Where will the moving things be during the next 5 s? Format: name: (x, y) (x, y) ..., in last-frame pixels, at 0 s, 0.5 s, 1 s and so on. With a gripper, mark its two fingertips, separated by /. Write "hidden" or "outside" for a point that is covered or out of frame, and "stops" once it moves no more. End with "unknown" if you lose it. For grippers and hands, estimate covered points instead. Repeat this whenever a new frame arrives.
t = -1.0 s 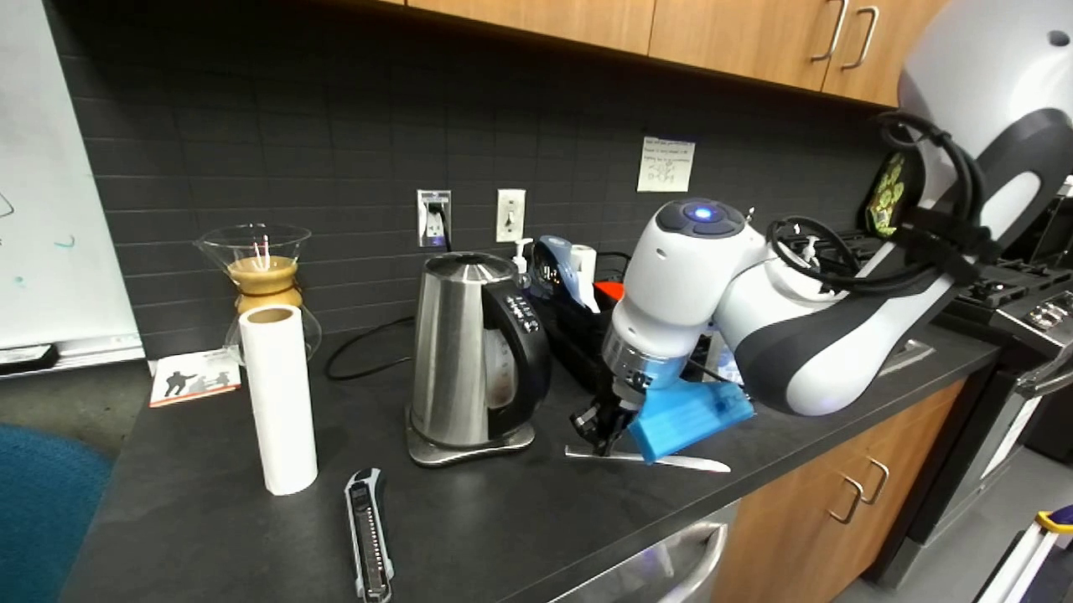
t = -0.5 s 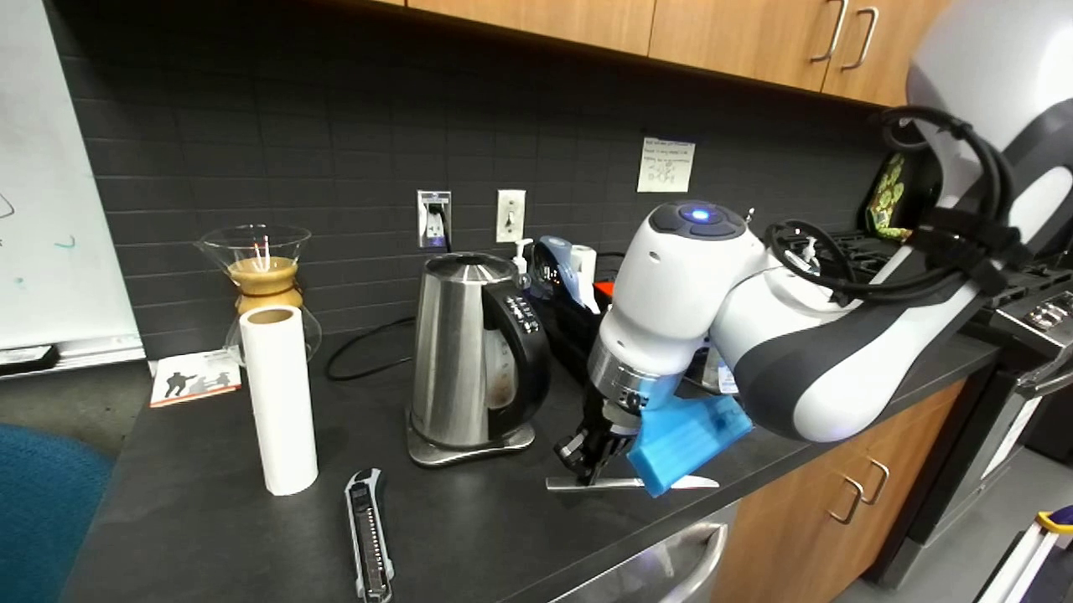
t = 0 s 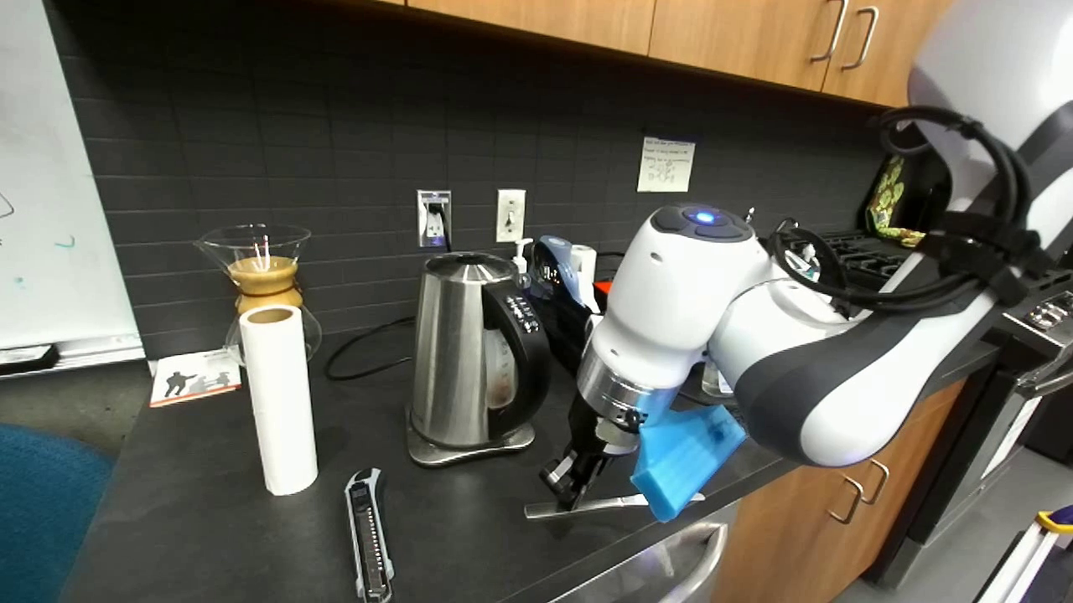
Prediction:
silver butter knife: (614, 502) (593, 518) (573, 532) (554, 546) (536, 558) (531, 559) (533, 552) stops
gripper: (566, 504)/(565, 504) (543, 524)/(543, 524) (518, 540)/(517, 541) (495, 557)/(494, 558) (479, 573)/(478, 574) (474, 573)/(465, 595) (482, 554)/outside (479, 541)/outside (478, 532)/outside (502, 510)/(473, 584) (555, 501)/(534, 572)

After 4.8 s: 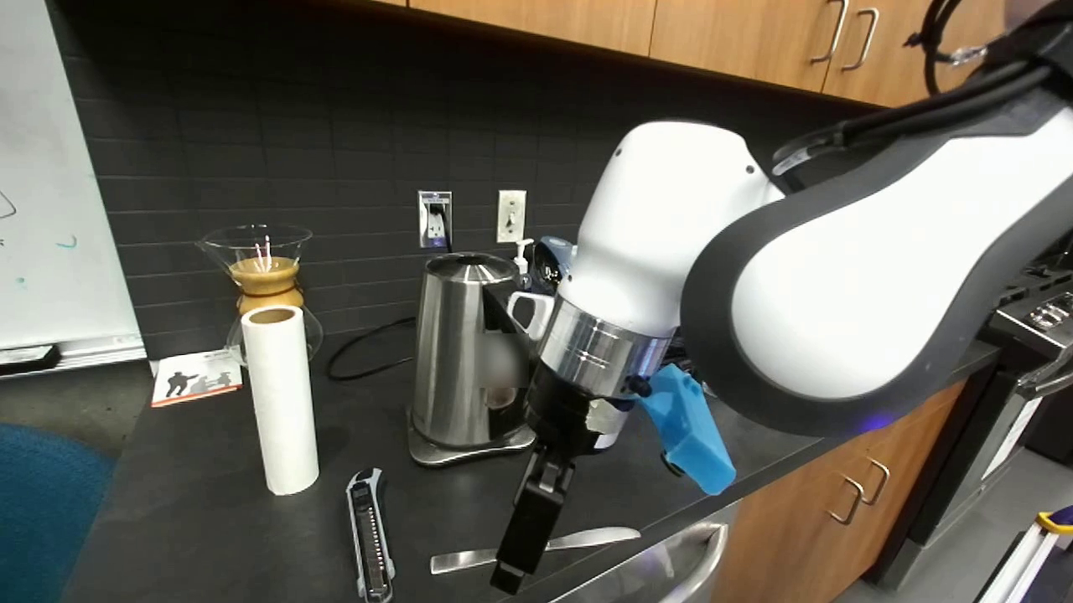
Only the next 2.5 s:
gripper: (530, 510)/(506, 583) (596, 467)/(579, 527) (656, 417)/(639, 464) (710, 388)/(685, 429) (758, 367)/(722, 400) (779, 355)/(740, 376)

